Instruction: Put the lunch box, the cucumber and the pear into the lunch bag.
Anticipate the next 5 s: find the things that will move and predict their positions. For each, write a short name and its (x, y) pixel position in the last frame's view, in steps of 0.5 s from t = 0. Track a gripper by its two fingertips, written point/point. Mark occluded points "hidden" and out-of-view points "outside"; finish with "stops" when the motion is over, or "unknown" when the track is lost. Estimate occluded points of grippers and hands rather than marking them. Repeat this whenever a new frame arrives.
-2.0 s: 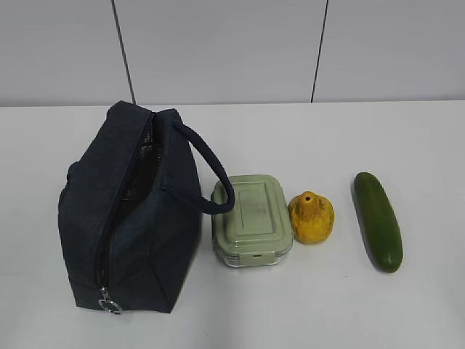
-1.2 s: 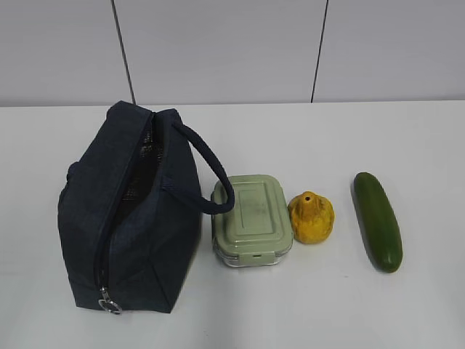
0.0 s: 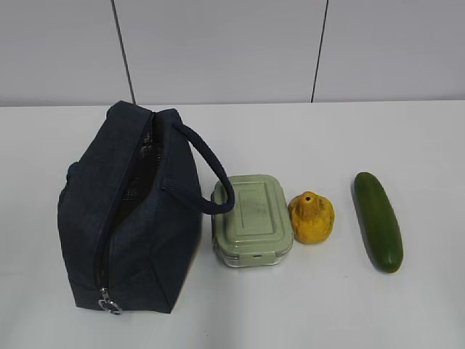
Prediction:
green cucumber: (378, 222) (378, 222) (378, 222) (378, 222) (378, 222) (378, 222) (378, 222) (378, 222) (378, 223) (378, 225) (308, 148)
left gripper: outside outside (48, 112)/(44, 132) (75, 138)/(69, 157) (85, 155)/(78, 172) (96, 169)/(88, 186) (101, 178)/(93, 194) (100, 181)/(92, 196) (99, 184)/(91, 198) (99, 185)/(91, 199) (98, 180)/(90, 194)
right gripper: outside outside (405, 196)/(450, 202) (381, 203)/(423, 207) (370, 207)/(414, 211) (366, 204)/(409, 207) (364, 205)/(405, 206) (362, 210)/(402, 211) (359, 215)/(399, 215) (354, 222)/(393, 219) (283, 140)/(325, 148)

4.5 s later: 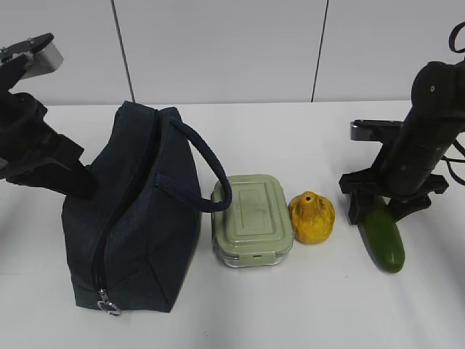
dark blue lunch bag: (134, 212) (134, 208) (135, 205) (135, 205) (140, 203) (145, 201) (143, 201) (140, 201) stops
green cucumber: (378, 225) (305, 145) (232, 65) (148, 95) (164, 154) (179, 194) (170, 200) (158, 201) (151, 201) stops
yellow pear: (312, 218) (312, 218) (312, 218) (312, 218) (314, 219) (321, 216) (322, 216) (322, 216) (322, 216) (322, 216) (295, 206)
lunch box with green lid: (252, 220) (252, 220) (252, 220) (252, 220) (256, 220) (263, 220) stops
left gripper: (99, 185)/(91, 199) (98, 180)/(90, 194) (98, 174)/(90, 188) (97, 171)/(89, 185) (99, 168)/(91, 182) (98, 163)/(91, 177) (98, 163)/(90, 177) (97, 165)/(89, 178) (96, 166)/(88, 180) stops
right gripper: (353, 222)/(393, 220) (280, 136)/(322, 145) (208, 51)/(251, 70) (122, 85)/(170, 101) (139, 148)/(186, 156) (155, 191)/(202, 192) (204, 183)/(249, 176) (258, 169)/(300, 152) (293, 175)/(331, 153) (309, 202)/(339, 182) (294, 206)/(318, 187)

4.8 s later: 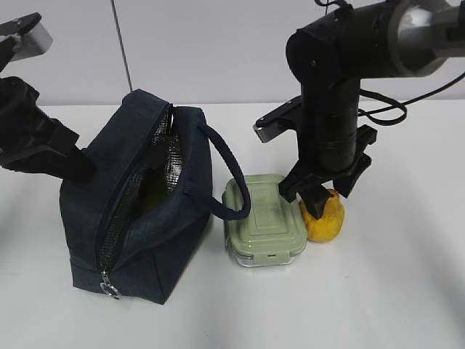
yellow pear: (322, 216) (265, 194) (209, 172) (153, 151) (151, 181) (152, 213) (157, 212) stops
right gripper: (317, 217)/(344, 196) (268, 195)/(290, 176) (220, 173)/(237, 156) (171, 151)/(184, 135) (166, 154)/(184, 145) (163, 158)/(187, 156) (248, 148)/(284, 154) (269, 187)/(299, 199) (287, 203)/(312, 218) (288, 201)/(312, 218) (283, 197)/(305, 214)

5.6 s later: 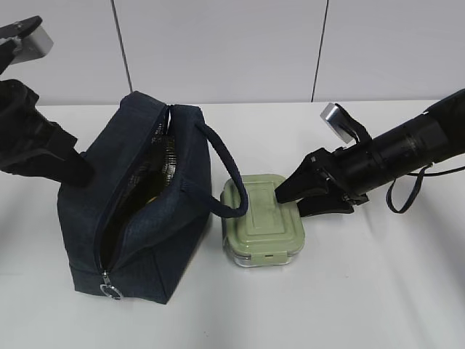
dark blue lunch bag: (135, 201) (135, 201) (135, 201) (135, 201) (135, 201) (135, 201) (135, 201) (136, 201) (137, 202) (139, 202) (146, 200)
lunch box with green lid: (263, 220) (260, 221) (260, 221) (255, 222) (255, 224) (257, 211) (266, 146) (235, 129) (191, 127) (160, 133) (180, 173)
right gripper: (278, 200)/(300, 215) (271, 205)/(296, 219) (277, 211)/(298, 221) (269, 214)/(292, 225) (269, 214)/(293, 223) (271, 201)/(295, 210) (282, 137)/(306, 147) (252, 119)/(276, 127) (209, 115)/(235, 121) (177, 120)/(204, 122) (192, 159)/(218, 156)

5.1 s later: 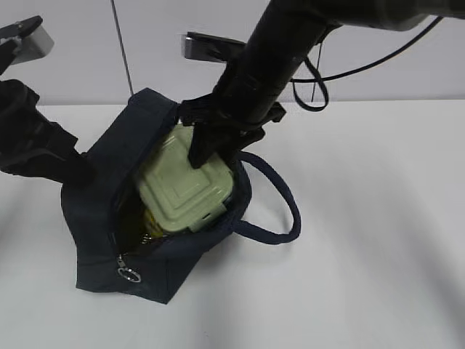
dark blue lunch bag: (147, 199) (129, 201) (128, 201) (127, 201) (127, 201) (129, 200) (138, 197) (153, 198) (161, 197) stops
yellow pear: (161, 220) hidden (158, 211) (158, 211) (158, 211) (159, 210) (165, 209) (178, 212) (184, 212) (185, 212) hidden
lunch box with green lid: (183, 179) (137, 182) (124, 206) (124, 206) (124, 206) (125, 205) (132, 200) (144, 199) (153, 198) stops
left gripper: (96, 173)/(88, 187) (94, 175)/(86, 188) (95, 176)/(87, 189) (95, 177)/(87, 190) (94, 177)/(86, 190) (95, 175)/(87, 189) (102, 167)/(94, 181) (117, 162)/(109, 175) (124, 157)/(117, 170) (123, 153)/(116, 166) (120, 141)/(113, 155)
right gripper: (194, 165)/(220, 161) (145, 166)/(173, 164) (134, 161)/(173, 161) (166, 130)/(203, 128) (183, 149)/(211, 145) (192, 159)/(203, 154) (205, 160)/(214, 156) (221, 176)/(230, 171) (227, 175)/(236, 171) (211, 163)/(241, 155) (224, 139)/(238, 141)

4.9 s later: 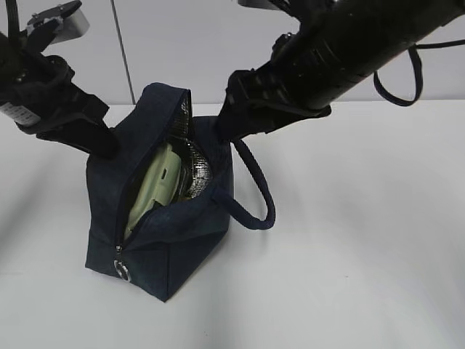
left gripper: (119, 145)/(113, 159) (121, 128)/(113, 142) (85, 104)/(78, 122) (71, 98)/(64, 117) (72, 103)/(65, 123) (72, 108)/(65, 128) (72, 111)/(65, 131) stops
right gripper: (220, 138)/(236, 137) (237, 141)/(246, 153) (230, 109)/(265, 131) (236, 123)/(275, 139) (249, 168)/(279, 168) (263, 213)/(284, 197) (266, 236)/(282, 213) (260, 243)/(277, 220) (255, 249)/(271, 227) (220, 266)/(238, 250) (175, 287)/(198, 277)

